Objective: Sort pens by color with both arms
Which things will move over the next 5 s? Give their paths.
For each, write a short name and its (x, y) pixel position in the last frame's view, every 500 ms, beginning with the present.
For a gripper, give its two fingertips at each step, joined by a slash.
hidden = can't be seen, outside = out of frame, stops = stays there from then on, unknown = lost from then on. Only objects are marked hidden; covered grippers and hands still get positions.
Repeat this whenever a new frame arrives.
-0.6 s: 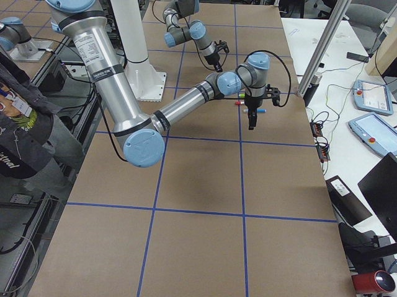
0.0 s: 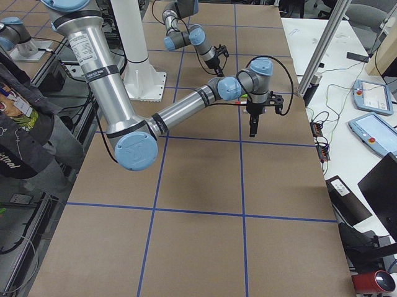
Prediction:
robot's left gripper: (224, 78)/(226, 83) (223, 80)/(224, 85) (222, 82)/(224, 85) (223, 82)/(224, 86) (224, 83)/(225, 85) (224, 83)/(225, 85) (224, 79)/(224, 81) (223, 69)/(223, 70) (236, 59)/(236, 60) (243, 59)/(243, 60) (246, 55)/(246, 58)

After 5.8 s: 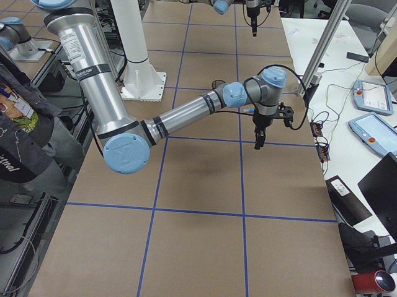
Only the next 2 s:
robot's left gripper: (254, 28)/(254, 36) (258, 9)/(257, 17) outside/(254, 2) outside outside
robot's right gripper: (256, 134)/(256, 149) (241, 164)/(243, 183) (232, 178)/(234, 198) (232, 178)/(233, 199) (234, 180)/(235, 201)

